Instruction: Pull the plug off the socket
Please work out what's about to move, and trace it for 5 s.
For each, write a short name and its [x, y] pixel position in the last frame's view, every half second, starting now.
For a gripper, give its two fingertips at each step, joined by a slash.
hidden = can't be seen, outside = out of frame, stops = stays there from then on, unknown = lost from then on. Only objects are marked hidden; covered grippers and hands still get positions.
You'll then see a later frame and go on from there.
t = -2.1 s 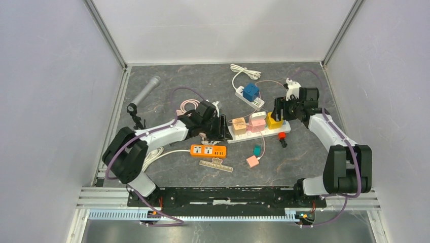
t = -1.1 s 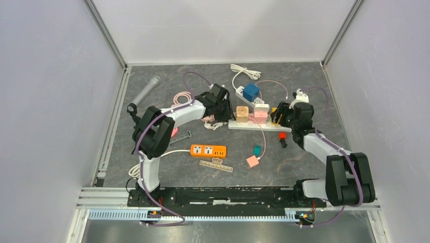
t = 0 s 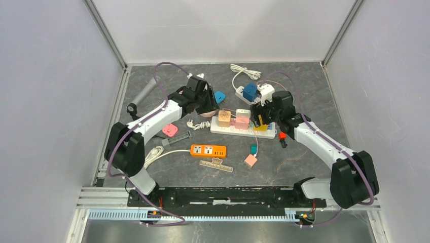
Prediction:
robot's left gripper: [210, 110]/[219, 108] [211, 113]/[221, 111] [214, 118]/[222, 116] [216, 118]/[224, 116] [216, 118]/[224, 116] [216, 118]/[224, 116] [216, 118]/[224, 116] [216, 117]/[223, 116] [216, 118]/[224, 117] [222, 117]/[231, 115] [228, 126]/[235, 125]
robot's right gripper: [251, 118]/[264, 111] [244, 121]/[251, 109] [241, 113]/[242, 111] [241, 113]/[242, 111] [241, 112]/[241, 110] [240, 112]/[241, 111] [240, 112]/[241, 112] [239, 113]/[240, 112] [241, 110]/[242, 109] [242, 111]/[243, 110] [241, 116]/[242, 115]

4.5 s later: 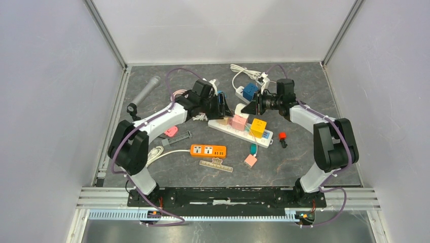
white plug adapter: [242, 110] [242, 111] [242, 113] [243, 113] [244, 109] [258, 103] [284, 119] [292, 134] stops
robot's left gripper: [224, 117]/[233, 116] [228, 126]/[235, 125] [227, 128]/[235, 126] [227, 125]/[237, 122] [227, 124]/[235, 122] [225, 125]/[235, 122] [209, 125]/[226, 122] [191, 133]/[208, 131] [189, 140]/[206, 138] stops
robot's right gripper: [242, 111]/[243, 110] [241, 116]/[242, 115] [242, 115]/[243, 114] [242, 115]/[243, 114] [242, 114]/[244, 113] [255, 96]/[257, 96] [285, 122]/[288, 123] [288, 134]/[297, 137] [279, 125]/[296, 129] [258, 124]/[271, 116] [256, 136]/[263, 122]

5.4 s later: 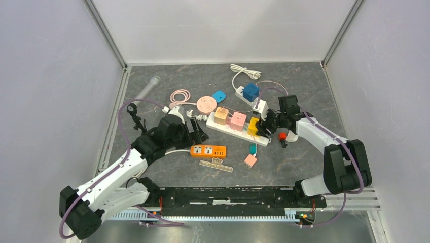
long white power strip: [239, 130] [235, 132] [233, 133] [233, 133] [233, 133] [232, 132] [232, 132] [232, 133] [233, 134] [233, 137] [232, 138]
yellow cube plug: [255, 127] [251, 129] [249, 130] [249, 130] [248, 130] [246, 129] [245, 129] [245, 127] [246, 121] [259, 113] [267, 123]
pink cube plug: [237, 121] [234, 122] [232, 123] [232, 124] [231, 123] [230, 123] [230, 122] [230, 122] [229, 123] [229, 126] [229, 127]
small pink charger with cable: [251, 160] [249, 162] [248, 163] [248, 163] [248, 163] [247, 163] [247, 163] [247, 163] [247, 165] [245, 171] [244, 173]
small teal charger: [253, 149] [250, 151] [248, 152] [248, 152] [248, 153] [247, 153] [246, 153] [246, 153] [245, 154] [241, 159] [240, 160]
robot's left gripper: [192, 141]/[207, 136] [203, 139]/[219, 134] [220, 123]/[235, 118] [223, 123]/[233, 120] [225, 121]/[231, 119] [224, 119]/[230, 119] [224, 119]/[229, 119] [223, 120]/[229, 120] [224, 119]/[229, 119] [215, 129]/[230, 130] [199, 126]/[217, 127]
robot's right gripper: [255, 133]/[259, 122] [248, 136]/[253, 127] [247, 138]/[254, 127] [247, 137]/[254, 128] [246, 137]/[252, 127] [244, 135]/[251, 127] [243, 136]/[250, 127] [243, 136]/[249, 126] [243, 127]/[250, 117] [256, 117]/[266, 111] [263, 127]/[275, 126]

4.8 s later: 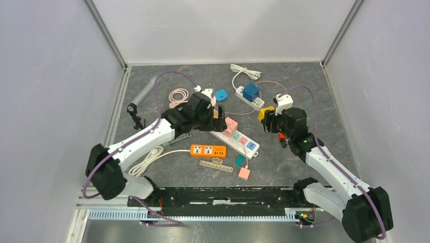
yellow cube plug: [267, 115] [267, 136] [273, 139] [273, 139] [273, 139] [273, 139] [273, 139] [273, 139] [273, 139] [273, 139] hidden
robot's left gripper: [208, 125]/[226, 127] [191, 126]/[210, 126] [193, 129]/[211, 129] [191, 128]/[209, 126] [187, 127]/[205, 124] [191, 127]/[208, 124] [189, 122]/[207, 118] [190, 123]/[207, 118] [194, 123]/[211, 118] [205, 118]/[215, 115] [207, 117]/[214, 114]
robot's right gripper: [262, 120]/[274, 117] [261, 138]/[272, 138] [264, 133]/[281, 133] [243, 129]/[252, 123] [235, 132]/[241, 127] [248, 124]/[257, 121] [226, 123]/[236, 114] [224, 128]/[234, 119] [224, 130]/[232, 122] stops

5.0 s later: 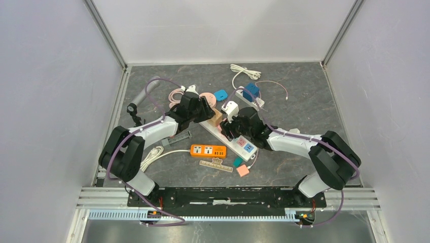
pink cube plug: [226, 128] [227, 128] hidden hidden hidden [286, 114] [290, 115] [295, 115] [300, 116] stops
robot's left gripper: [207, 117]/[214, 114] [208, 115]/[214, 113] [208, 114]/[213, 113] [203, 118]/[213, 116] [193, 113]/[211, 110] [191, 119]/[209, 116] [191, 120]/[209, 118] [190, 120]/[207, 118] [186, 123]/[203, 120] stops
robot's right gripper: [221, 132]/[229, 123] [222, 132]/[231, 124] [222, 130]/[231, 122] [235, 106]/[247, 100] [276, 104]/[289, 104] [282, 109]/[293, 112] [284, 111]/[296, 113] [284, 108]/[300, 110] [244, 111]/[255, 103] [215, 122]/[226, 111] [211, 122]/[221, 112]

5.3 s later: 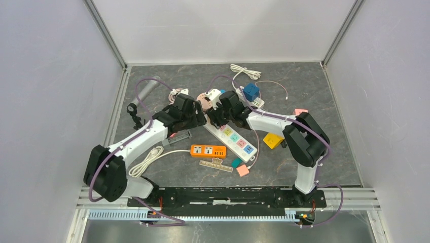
tan cube plug: [215, 117] [218, 122] [217, 122] [218, 122] [219, 122] [220, 119] [226, 107] stops
robot's left gripper: [191, 124]/[205, 120] [197, 127]/[208, 124] [202, 126]/[207, 125] [204, 126]/[208, 125] [205, 126]/[208, 125] [205, 125]/[207, 124] [202, 128]/[205, 127] [198, 122]/[203, 121] [194, 122]/[200, 121] stops
robot's right gripper: [213, 122]/[220, 114] [216, 126]/[222, 118] [216, 126]/[222, 118] [216, 127]/[223, 119] [216, 127]/[223, 119] [216, 125]/[224, 118] [223, 111]/[233, 105] [223, 115]/[232, 111] [222, 114]/[234, 108] [239, 93]/[256, 88] [240, 86]/[254, 78]

